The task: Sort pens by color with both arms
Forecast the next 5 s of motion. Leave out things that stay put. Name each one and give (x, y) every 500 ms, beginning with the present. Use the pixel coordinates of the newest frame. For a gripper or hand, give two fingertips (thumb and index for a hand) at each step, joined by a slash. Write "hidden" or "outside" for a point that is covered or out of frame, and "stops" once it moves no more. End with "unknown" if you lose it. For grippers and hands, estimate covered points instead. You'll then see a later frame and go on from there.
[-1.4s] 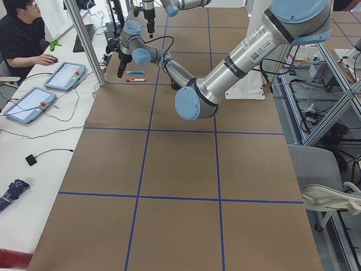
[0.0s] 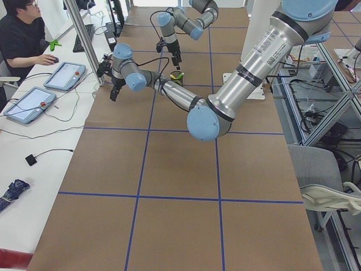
green highlighter: (177, 79) (177, 79) (177, 79) (177, 79) (176, 78) (175, 77) (172, 67) (168, 55) (156, 55) (141, 60) hidden
robot's right gripper: (179, 69)/(180, 62) (180, 74)/(181, 67) (182, 75)/(183, 71) (183, 76)/(183, 73) (183, 76)/(183, 74) (181, 73)/(181, 71) (183, 60)/(183, 59) (178, 48)/(179, 47) (163, 51)/(163, 50) (148, 58)/(148, 57) (139, 69)/(140, 67)

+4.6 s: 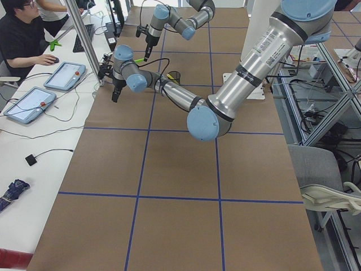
green highlighter: (137, 61) hidden hidden hidden hidden hidden (135, 85) stops
standing person's right hand (as seen in the image): (81, 12)/(84, 10) (89, 15)/(93, 12) (98, 17)/(103, 14) (103, 19)/(108, 16) (105, 20)/(110, 17) (105, 20)/(110, 17) (105, 20)/(110, 17) (104, 19)/(109, 17) (104, 19)/(109, 17) (103, 19)/(108, 16) outside
robot's left gripper: (115, 102)/(120, 90) (115, 103)/(120, 91) (116, 103)/(121, 91) (117, 103)/(122, 92) (116, 105)/(121, 93) (118, 100)/(122, 88) (137, 85)/(139, 74) (157, 76)/(157, 66) (163, 76)/(163, 67) (167, 78)/(167, 70) (168, 77)/(168, 72)
robot's right gripper: (145, 61)/(145, 60) (139, 71)/(139, 70) (140, 79)/(141, 77) (141, 83)/(141, 81) (141, 84)/(142, 81) (135, 77)/(136, 69) (132, 57)/(133, 51) (139, 50)/(141, 45) (144, 49)/(146, 43) stops

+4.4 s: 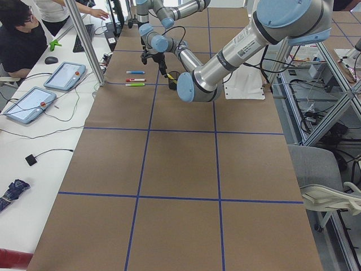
yellow highlighter: (173, 79) (173, 79) (174, 80) (174, 80) (174, 79) (175, 73) (176, 68) (166, 63) (146, 61) (126, 58) (123, 69)
robot's left gripper: (167, 78)/(166, 69) (168, 77)/(167, 72) (168, 77)/(168, 73) (169, 78)/(169, 74) (169, 78)/(169, 75) (169, 76)/(169, 75) (173, 66)/(173, 65) (165, 53)/(164, 51) (147, 48)/(148, 47) (127, 52)/(128, 50) (125, 65)/(125, 63)

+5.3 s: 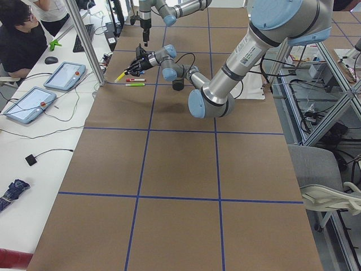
yellow highlighter: (120, 77) (120, 80) (120, 83) (121, 84) (122, 84) (124, 85) (126, 87) stops
standing person's left hand (as seen in the image): outside outside (63, 43)/(59, 46) (59, 47)/(55, 51) (56, 51)/(50, 55) (56, 53)/(51, 57) (56, 54)/(52, 59) stops
robot's left gripper: (125, 74)/(125, 72) (125, 82)/(124, 80) (124, 80)/(124, 78) (126, 82)/(126, 79) (127, 83)/(127, 81) (128, 83)/(127, 77) (131, 73)/(130, 61) (124, 71)/(125, 60) (115, 95)/(119, 85) (103, 130)/(112, 118) (104, 159)/(115, 145)
robot's right gripper: (146, 46)/(148, 41) (147, 46)/(149, 41) (147, 46)/(149, 41) (147, 46)/(149, 41) (148, 47)/(149, 41) (148, 47)/(149, 41) (147, 46)/(149, 40) (144, 39)/(146, 34) (144, 28)/(147, 23) (147, 20)/(148, 15) (152, 16)/(153, 11)

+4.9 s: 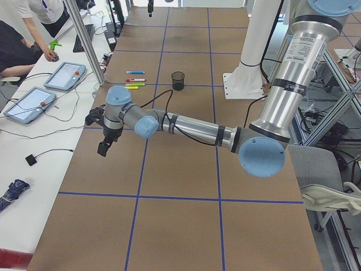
robot's left gripper: (104, 155)/(114, 142) (106, 177)/(119, 162) (119, 196)/(131, 179) (131, 209)/(141, 190) (146, 215)/(153, 194) (147, 211)/(152, 189) (147, 205)/(151, 184) stops
robot's right gripper: (151, 17)/(152, 11) (157, 13)/(158, 8) (163, 10)/(164, 5) (171, 10)/(171, 5) (176, 9)/(177, 5) (177, 5)/(178, 0) (178, 4)/(180, 0) stops

